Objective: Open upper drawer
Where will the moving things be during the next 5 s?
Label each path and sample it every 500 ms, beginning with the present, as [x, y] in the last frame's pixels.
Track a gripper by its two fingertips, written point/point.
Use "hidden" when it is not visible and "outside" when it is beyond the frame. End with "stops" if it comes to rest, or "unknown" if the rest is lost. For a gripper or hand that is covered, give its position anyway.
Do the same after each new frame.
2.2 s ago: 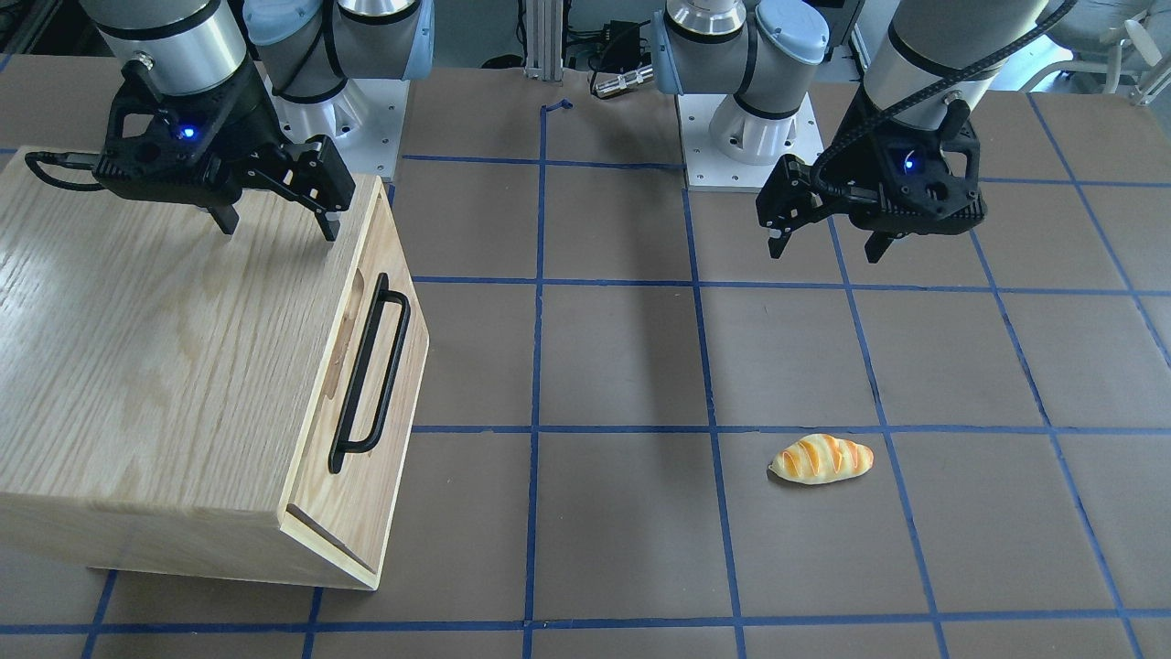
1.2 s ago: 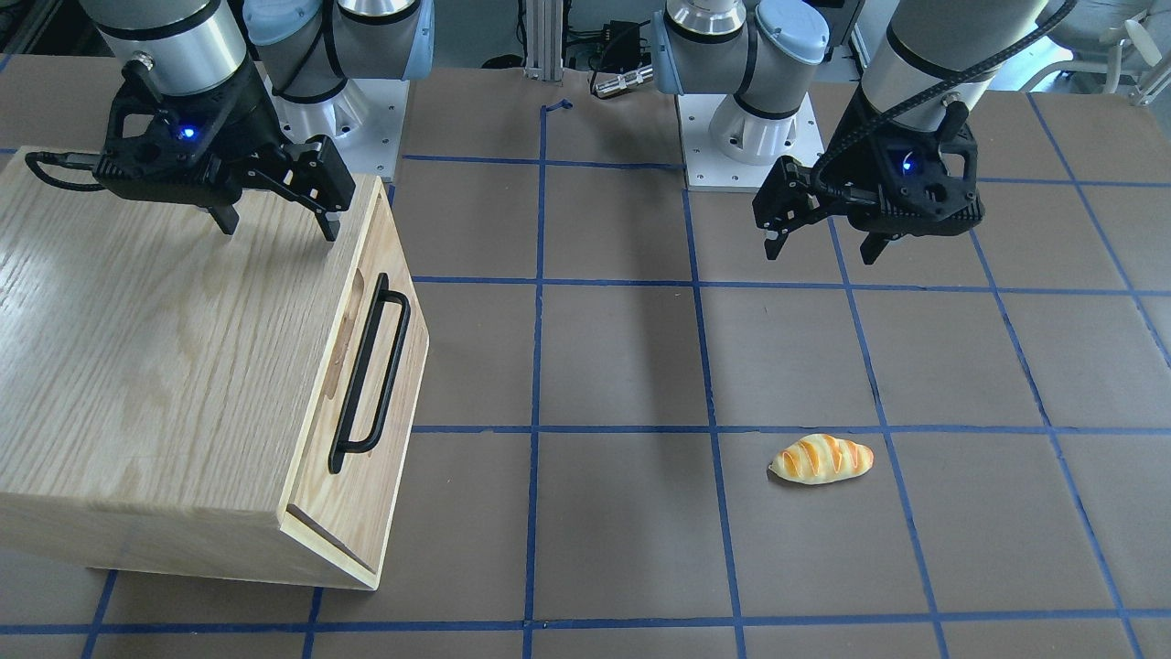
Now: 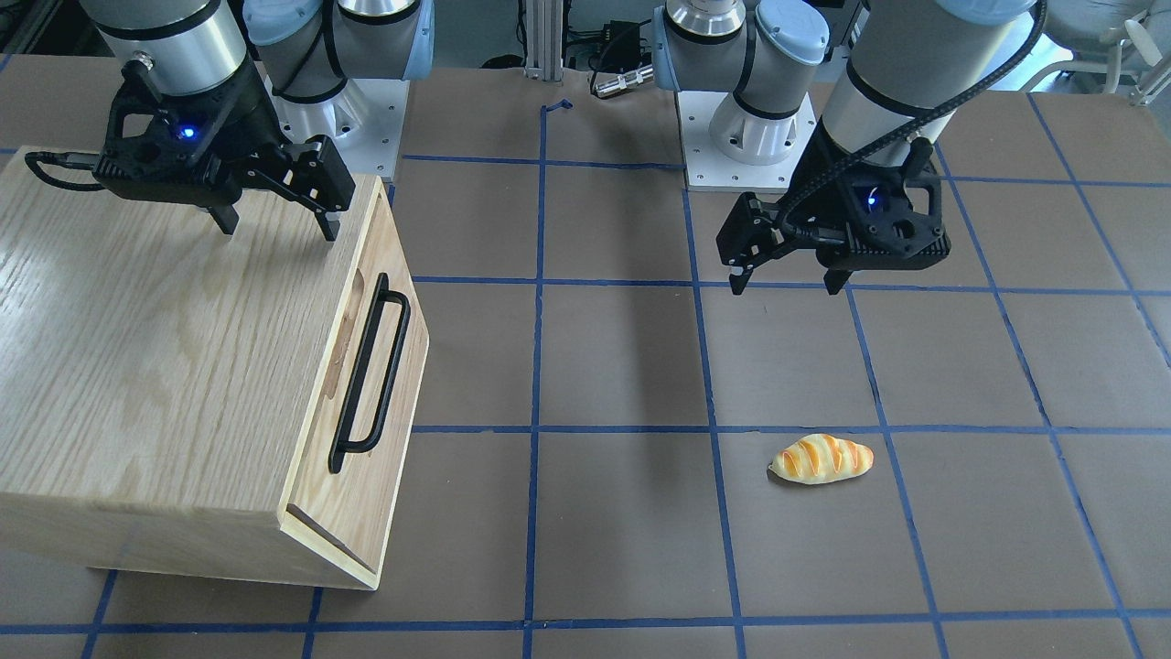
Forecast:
robot's left gripper: [825, 282]/[738, 284] [731, 308]/[642, 304] [630, 328]/[540, 327] [550, 339]/[459, 342] [506, 348]/[414, 352] [482, 354]/[392, 357] [472, 352]/[382, 354] [471, 354]/[382, 357] [472, 358]/[385, 361] [475, 360]/[388, 363] [484, 364]/[397, 366]

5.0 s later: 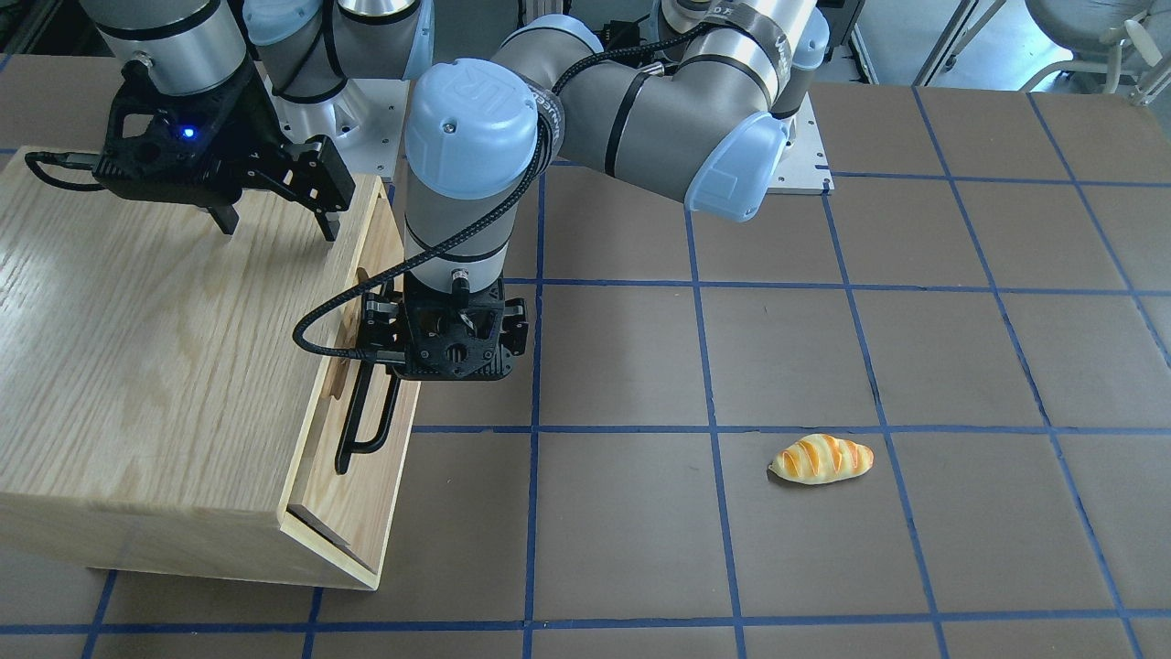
wooden upper drawer with black handle: [240, 381] [245, 381] [250, 381] [256, 381] [263, 381] [279, 381] [313, 381] [342, 382] [370, 382] stops
robot's left gripper: [484, 364]/[397, 366] [491, 366]/[405, 369] [495, 365]/[409, 368] [501, 354]/[415, 358] [507, 349]/[421, 352] [522, 355]/[435, 359] [556, 362]/[471, 370] [576, 359]/[491, 370] [608, 365]/[524, 380] [635, 361]/[552, 379] [643, 359]/[560, 378]

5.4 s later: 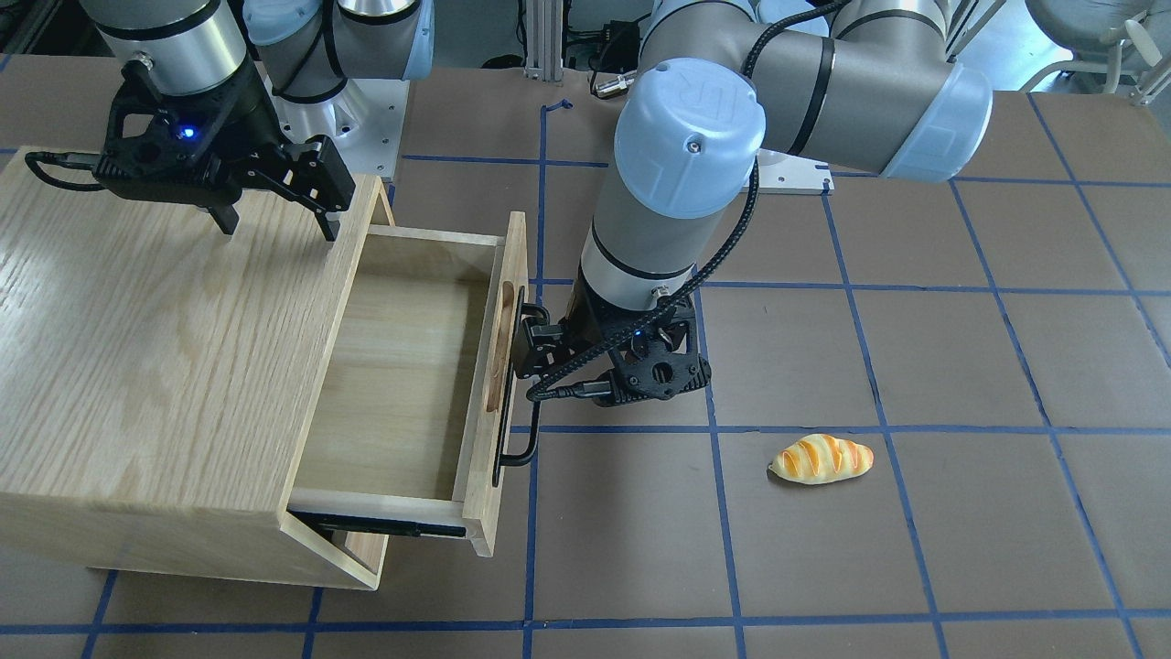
wooden upper drawer with black handle: [381, 383] [381, 383] [381, 383] [381, 383] [382, 383] [385, 383] [390, 384] [401, 384] [412, 384] stops
robot's left gripper: [628, 363]/[545, 381] [624, 366]/[541, 384] [622, 369]/[540, 386] [621, 370]/[538, 387] [616, 369]/[533, 385] [616, 373]/[534, 389] [621, 378]/[540, 395] [634, 375]/[552, 393] [645, 374]/[563, 394] [649, 374]/[567, 394] [668, 359]/[583, 378]

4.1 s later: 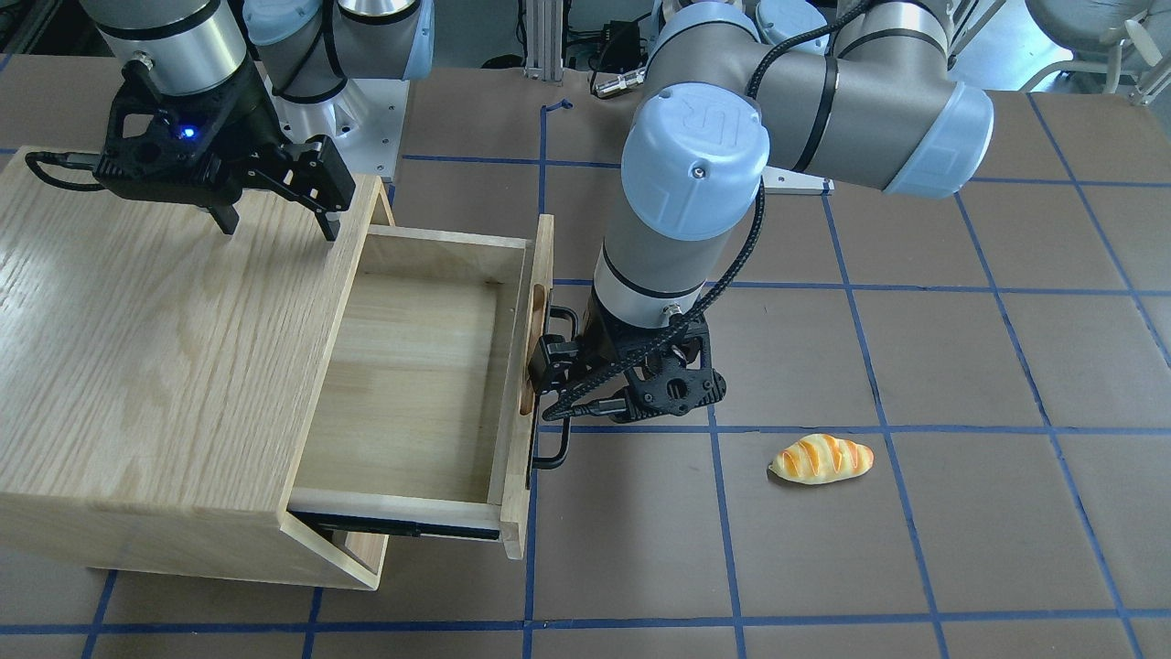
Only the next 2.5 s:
robot's left gripper: [646, 374]/[564, 394] [649, 374]/[567, 393] [675, 355]/[589, 373] [807, 335]/[714, 342] [923, 304]/[832, 311] [916, 282]/[826, 286]

